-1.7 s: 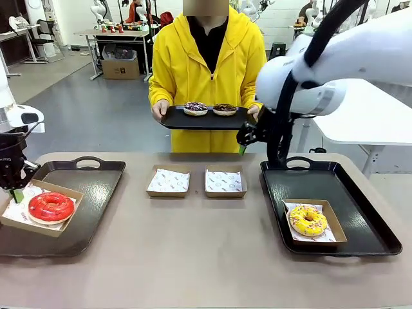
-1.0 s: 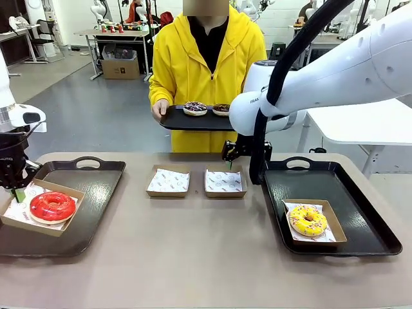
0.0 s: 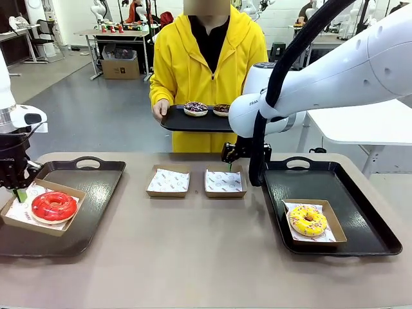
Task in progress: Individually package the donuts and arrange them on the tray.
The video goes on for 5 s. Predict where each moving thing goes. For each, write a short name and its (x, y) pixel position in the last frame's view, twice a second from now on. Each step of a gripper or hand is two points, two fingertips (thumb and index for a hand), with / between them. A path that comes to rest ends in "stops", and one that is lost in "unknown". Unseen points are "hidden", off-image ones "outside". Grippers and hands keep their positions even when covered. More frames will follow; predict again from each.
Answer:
red glazed donut: (54, 207) (58, 212) (63, 217) (64, 220) (64, 223) stops
paper-lined cardboard box: (43, 207) (48, 212) (53, 217) (55, 221) (55, 225) stops
paper-lined cardboard box: (225, 182) (225, 182) (225, 182) (226, 182) (226, 182) (226, 182) (225, 179) (225, 171) (225, 156) (224, 147) (222, 146)
hand on the left: (164, 115)/(162, 121) (164, 114)/(162, 120) (165, 114)/(162, 120) (164, 113)/(162, 120) (164, 113)/(161, 119) (163, 113)/(160, 119) (162, 113)/(160, 119) (166, 111)/(166, 114) (175, 106)/(181, 104) (191, 104)/(202, 102) (216, 108)/(230, 111)
robot's left gripper: (22, 200)/(22, 200) (30, 205)/(29, 205) (32, 213)/(32, 213) (39, 218)/(29, 218) (44, 217)/(27, 217) (52, 214)/(19, 215) (56, 209)/(23, 214) (25, 178)/(4, 197) outside outside outside
robot's right gripper: (255, 172)/(230, 171) (256, 179)/(230, 178) (257, 182)/(231, 182) (253, 185)/(235, 184) (250, 186)/(237, 186) (244, 186)/(243, 186) (243, 185)/(243, 185) (246, 165)/(246, 165) (247, 149)/(246, 149) (244, 147)/(243, 147) (243, 147)/(243, 147)

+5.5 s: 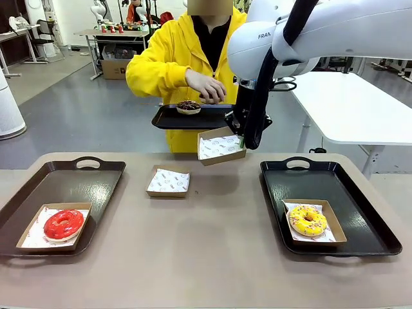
paper-lined cardboard box: (222, 146) (222, 146) (221, 147) (221, 147) (221, 147) (229, 144) (292, 147) (319, 152) (324, 153) stops
chocolate donut with sprinkles: (212, 97) (209, 126) (221, 144) (222, 145) (222, 145) (226, 145) (285, 147) (311, 153) (317, 154) stops
chocolate donut with white drizzle: (189, 108) (189, 110) (190, 114) (187, 115) (177, 114) (174, 115) (175, 115) (187, 111) (194, 110) stops
small black serving tray: (200, 117) (202, 120) (203, 122) (200, 124) (189, 124) (185, 124) (187, 124) (199, 121) (206, 119) stops
hand on the left: (207, 98)/(224, 99) (205, 126)/(220, 125) (217, 139)/(232, 143) (160, 113)/(151, 126) (145, 118)/(142, 124) (142, 120)/(138, 125) (143, 119)/(140, 124) (155, 116)/(153, 122) (162, 114)/(160, 120) stops
hand on the right: outside outside outside outside (232, 119)/(236, 126) (229, 120)/(234, 125) (230, 120)/(235, 126) (241, 117)/(246, 122) (249, 115)/(253, 121) stops
robot's left gripper: outside outside outside outside outside outside (19, 117)/(5, 148) (88, 130)/(64, 151) (121, 146)/(94, 157) (130, 159)/(102, 163) (129, 157)/(102, 163)
robot's right gripper: (243, 147)/(243, 147) (243, 147)/(243, 147) (243, 147)/(243, 147) (243, 147)/(243, 147) (243, 147)/(243, 147) (254, 145)/(253, 145) (316, 150)/(315, 149) (347, 150)/(346, 150) stops

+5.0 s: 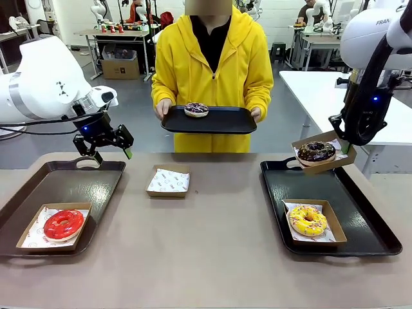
paper-lined cardboard box: (324, 153) (326, 156) (323, 160) (315, 165) (314, 170) (313, 174) (312, 174) (313, 177) (314, 181) stops
chocolate donut with sprinkles: (317, 154) (319, 158) (316, 162) (310, 165) (308, 171) (308, 175) (307, 176) (308, 178) stops
robot's left gripper: (129, 157)/(102, 163) (136, 159)/(109, 164) (155, 155)/(130, 157) (160, 159)/(135, 161) (164, 165)/(140, 167) (165, 169)/(141, 170) (165, 175)/(140, 174) (158, 179)/(146, 179) (158, 181)/(146, 181) (152, 181)/(152, 181) (154, 178)/(153, 178)
robot's right gripper: (346, 152)/(346, 152) (348, 156)/(347, 156) (342, 161)/(341, 161) (334, 166)/(333, 166) (332, 173)/(332, 172) (332, 174)/(331, 174) (331, 175)/(331, 175) (339, 174)/(324, 173) (343, 174)/(320, 173) (346, 174)/(318, 172) (347, 173)/(319, 170)

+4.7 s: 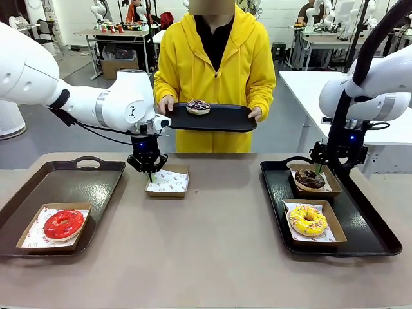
paper-lined cardboard box: (168, 182) (173, 174) (175, 141) (177, 130) (178, 130) (178, 130) (178, 132) (178, 133) (168, 132) (126, 140) (90, 153)
chocolate donut with white drizzle: (198, 107) (198, 107) (198, 108) (197, 108) (195, 101) (189, 110) (182, 127) (179, 132) (170, 131) (130, 140) (95, 154)
small black serving tray: (210, 117) (210, 118) (210, 119) (210, 119) (209, 118) (208, 118) (208, 119) (207, 121) (200, 122) (193, 124) (201, 124)
hand on the left: (171, 109)/(165, 116) (172, 109)/(166, 115) (185, 104)/(196, 98) (195, 111)/(212, 109) (191, 104)/(211, 104) (180, 112)/(206, 112) (169, 128)/(200, 126) (162, 117)/(176, 121) (157, 111)/(155, 118) (151, 118)/(147, 123) (160, 122)/(157, 127)
hand on the right: (248, 117)/(256, 121) (250, 118)/(256, 122) (249, 118)/(255, 122) (249, 118)/(255, 122) (247, 118)/(254, 122) (247, 118)/(253, 122) (247, 119)/(253, 123) (246, 120)/(252, 124) (239, 121)/(245, 125) (234, 123)/(240, 127) (240, 120)/(243, 123)
robot's left gripper: (152, 181)/(152, 181) (156, 168)/(155, 168) (157, 136)/(156, 136) (158, 127)/(158, 128) (159, 128)/(159, 128) (159, 128)/(159, 128) (159, 128)/(158, 128) (159, 128)/(159, 128) (156, 128)/(156, 128) (100, 132)/(99, 132) (52, 159)/(52, 159)
robot's right gripper: (346, 174)/(318, 172) (355, 169)/(327, 162) outside/(403, 133) outside outside stops

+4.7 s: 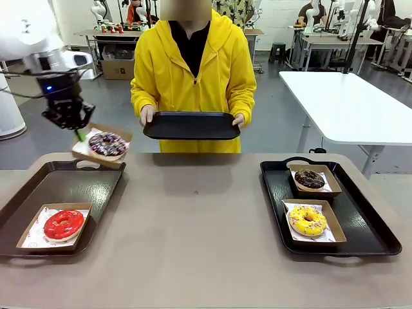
paper-lined cardboard box: (102, 146) (82, 158) (65, 167) (68, 168) (72, 172) (73, 175) (72, 179) stops
chocolate donut with white drizzle: (107, 146) (87, 159) (71, 169) (73, 169) (77, 173) (77, 178) (76, 181) stops
small black serving tray: (192, 126) (208, 123) (227, 118) (254, 105) (269, 99) (293, 96) (320, 99) (334, 105) (340, 110) (346, 115) (348, 117)
hand on the left: (149, 121)/(145, 126) (167, 122)/(165, 128) (189, 121)/(189, 128) (229, 110)/(230, 117) (258, 103)/(261, 110) (293, 101)/(298, 108) (324, 105)/(331, 113) (339, 111)/(346, 119) (345, 116)/(352, 124) (350, 122)/(359, 128) (353, 124)/(361, 130)
hand on the right: (232, 124)/(239, 127) (245, 117)/(246, 120) (258, 108)/(257, 110) (267, 93)/(277, 94) (268, 86)/(279, 85) (278, 84)/(289, 81) (295, 87)/(307, 85) (307, 91)/(318, 91) (315, 97)/(325, 95) (323, 102)/(331, 99) (326, 104)/(334, 100)
robot's left gripper: (78, 143)/(78, 143) (43, 164)/(42, 164) (43, 164)/(43, 164) (48, 164)/(47, 164) (56, 167)/(56, 167) (53, 171)/(53, 171) (63, 173)/(46, 174) (66, 170)/(41, 170) (66, 168)/(39, 169) (63, 161)/(37, 168) (4, 149)/outside

